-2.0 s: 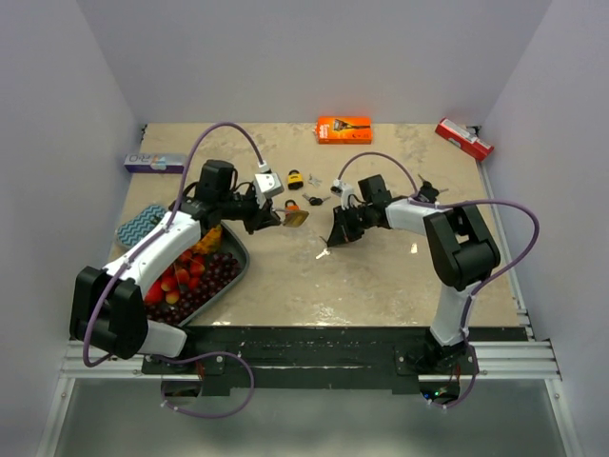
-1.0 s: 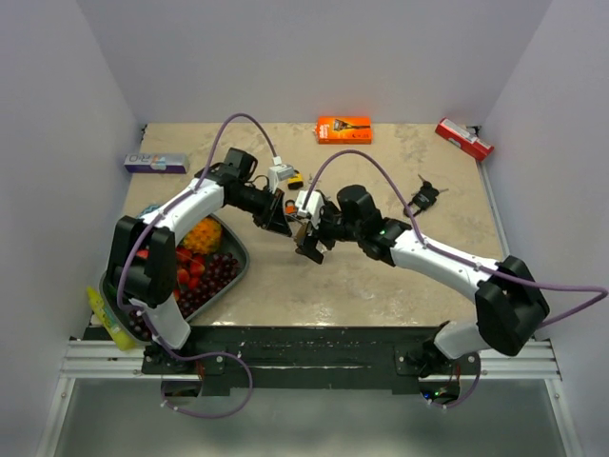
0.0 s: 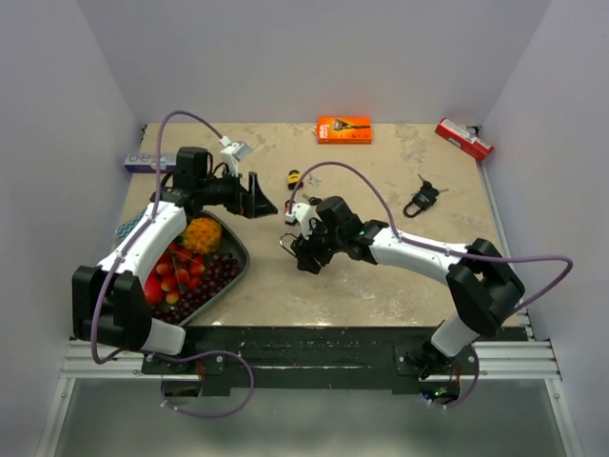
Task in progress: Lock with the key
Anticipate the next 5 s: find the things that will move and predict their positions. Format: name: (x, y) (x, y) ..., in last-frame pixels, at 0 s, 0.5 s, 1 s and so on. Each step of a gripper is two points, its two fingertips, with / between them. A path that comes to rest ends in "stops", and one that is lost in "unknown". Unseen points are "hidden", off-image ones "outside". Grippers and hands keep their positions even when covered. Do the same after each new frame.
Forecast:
black padlock: (419, 203) (419, 203) (419, 203) (419, 203) (419, 203) (419, 203) (419, 203) (419, 202) (415, 194) (393, 182) (361, 191)
black-headed key bunch: (430, 189) (430, 189) (430, 189) (430, 189) (430, 189) (430, 189) hidden hidden hidden (414, 178) (383, 191)
robot's left gripper: (259, 203)/(277, 210) (243, 203)/(264, 208) (239, 204)/(260, 207) (239, 205)/(259, 208) (229, 162)/(253, 176) (236, 151)/(256, 168) (242, 155)/(260, 171) (243, 159)/(260, 173) (259, 166)/(275, 180) (316, 189)/(329, 195) (343, 183)/(352, 186)
robot's right gripper: (300, 265)/(309, 250) (289, 260)/(303, 251) (293, 254)/(310, 248) (290, 255)/(316, 247) (323, 190)/(352, 181) (410, 188)/(431, 176) (417, 204)/(433, 192) (420, 205)/(433, 194) (418, 203)/(429, 194) (391, 177)/(404, 169) (360, 188)/(374, 182)

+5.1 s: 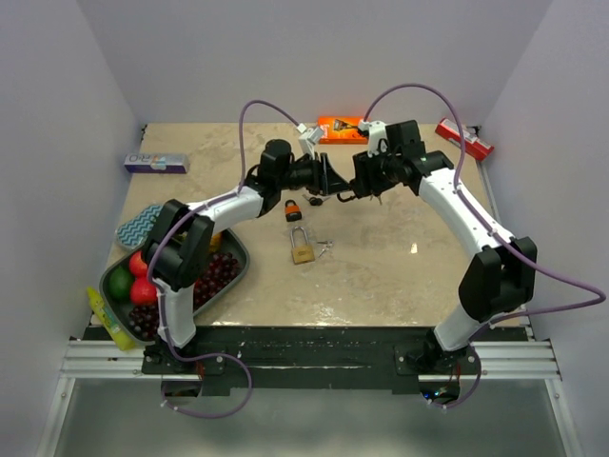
black padlock: (354, 193) (352, 193) (352, 199) (356, 206) (360, 210) (360, 211) (354, 208) (350, 204) stops
black-headed key bunch: (377, 193) (375, 190) (373, 199) (380, 214) (382, 217) (382, 220) (382, 223) (382, 224) (379, 220) (378, 222) (368, 225)
robot's left gripper: (344, 185)/(351, 187) (351, 189)/(352, 189) (347, 202)/(348, 202) (349, 208)/(349, 209) (353, 209)/(352, 210) (352, 200)/(352, 211) (327, 197)/(327, 212) (330, 201)/(329, 215) (333, 204)/(333, 206) (334, 202)/(334, 205) (340, 198)/(340, 200)
robot's right gripper: (358, 189)/(372, 183) (359, 188)/(373, 182) (381, 182)/(404, 166) (381, 220)/(388, 186) (365, 233)/(368, 206) (365, 221)/(367, 210) (358, 215)/(360, 205) (357, 215)/(359, 204) (356, 215)/(359, 205) (354, 216)/(355, 207) (350, 212)/(352, 203)

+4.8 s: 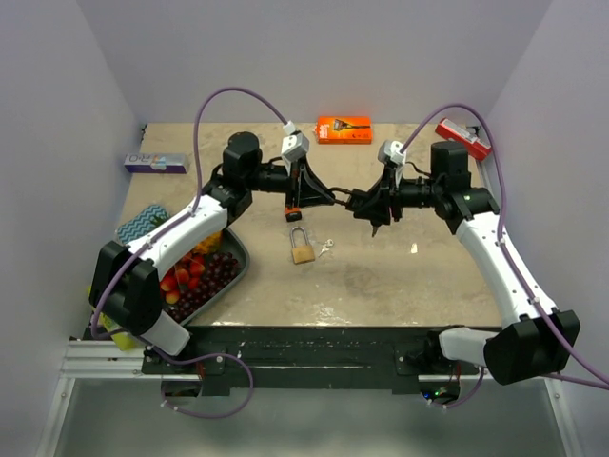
black padlock: (350, 199) (349, 205) (349, 207) (351, 206) (354, 210) (352, 210) (353, 212) (353, 215) (354, 218) (356, 226) (358, 230)
black-headed key bunch: (376, 223) (352, 231) (351, 231) (375, 223) (378, 227) (377, 227) (376, 228) (376, 231) (381, 233) stops
robot's left gripper: (337, 200)/(337, 202) (347, 192)/(346, 195) (351, 196)/(351, 198) (333, 205)/(334, 213) (336, 207)/(337, 223) (340, 217)/(340, 218) (342, 217)/(342, 219) (347, 221)/(347, 223) (350, 226)/(350, 228) (354, 234)/(354, 236) (354, 246)/(354, 248)
robot's right gripper: (352, 212)/(354, 203) (344, 215)/(346, 207) (340, 223)/(340, 213) (355, 215)/(355, 205) (358, 220)/(357, 209) (357, 220)/(356, 209) (356, 222)/(356, 212) (353, 228)/(354, 217) (347, 227)/(350, 218) (350, 236)/(351, 227) (358, 245)/(356, 235)

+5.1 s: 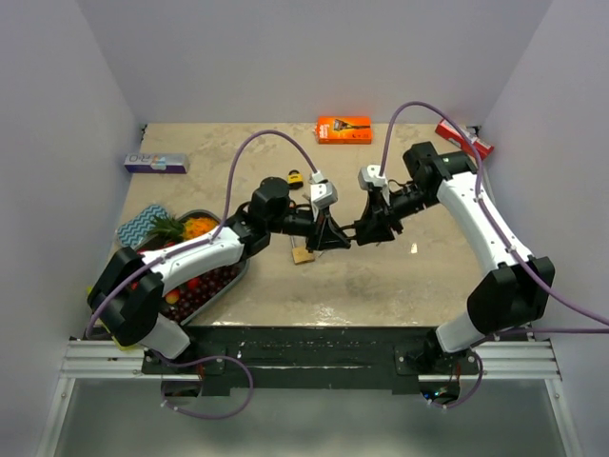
black padlock: (358, 230) (354, 215) (349, 188) (350, 175) (344, 175) (334, 175) (331, 183) stops
black-headed key bunch: (381, 236) (380, 222) (376, 212) (371, 206) (363, 206) (352, 205) (347, 210) (343, 213) (343, 216) (343, 220) (345, 215)
robot's left gripper: (351, 242)/(352, 244) (346, 218)/(347, 223) (324, 163)/(330, 177) (336, 169)/(339, 177) (342, 165)/(343, 166) (327, 163)/(327, 164) (326, 171)/(327, 172) (328, 173)/(328, 173) (326, 174)/(327, 175) (329, 176)/(329, 176) (326, 170)/(326, 170)
robot's right gripper: (357, 242)/(354, 232) (353, 225)/(351, 215) (344, 196)/(346, 190) (341, 182)/(343, 179) (334, 182)/(336, 178) (341, 192)/(348, 181) (347, 202)/(352, 194) (342, 202)/(345, 196) (342, 208)/(342, 208) (341, 212)/(341, 212) (340, 207)/(340, 207)

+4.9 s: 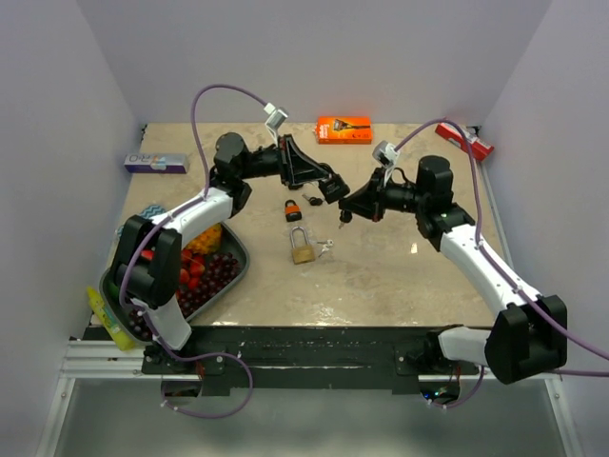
black padlock: (331, 186) (330, 186) (330, 186) (323, 175) (291, 113) (299, 206) (295, 272) (298, 290) (299, 290) (300, 286) (302, 293)
black-headed key bunch: (344, 215) (345, 217) (345, 219) (346, 226) (350, 258) (349, 260) (340, 278) (331, 289) stops
robot's left gripper: (326, 169)/(327, 170) (324, 176)/(324, 176) (322, 165)/(322, 165) (326, 169)/(326, 169) (266, 69)/(266, 70) (297, 198)/(298, 198) (295, 271)/(296, 272) (300, 279)/(301, 279) (301, 279)/(302, 280) (299, 271)/(304, 275) (297, 278)/(301, 282)
robot's right gripper: (341, 205)/(342, 205) (337, 220)/(337, 220) (341, 211)/(341, 211) (340, 220)/(340, 220) (346, 270)/(346, 270) (345, 257)/(346, 257) (335, 280)/(335, 280) (326, 287)/(326, 287) (325, 282)/(326, 282) (323, 282)/(330, 281) (324, 282)/(333, 280)

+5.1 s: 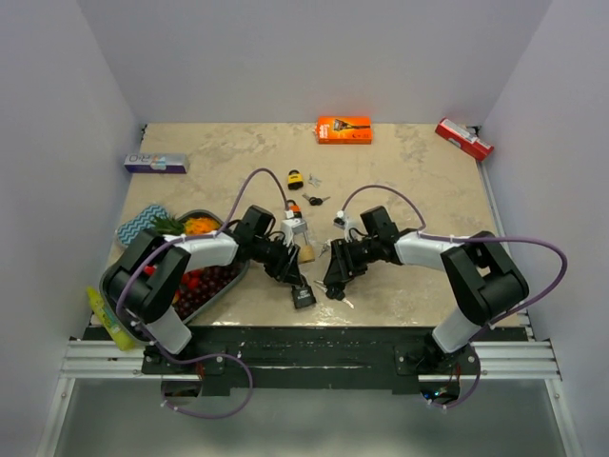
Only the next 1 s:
robot's left gripper: (297, 277)/(303, 283) (295, 229)/(311, 249) (227, 141)/(251, 146)
robot's right gripper: (324, 282)/(333, 279) (317, 253)/(333, 240) (373, 165)/(399, 159)

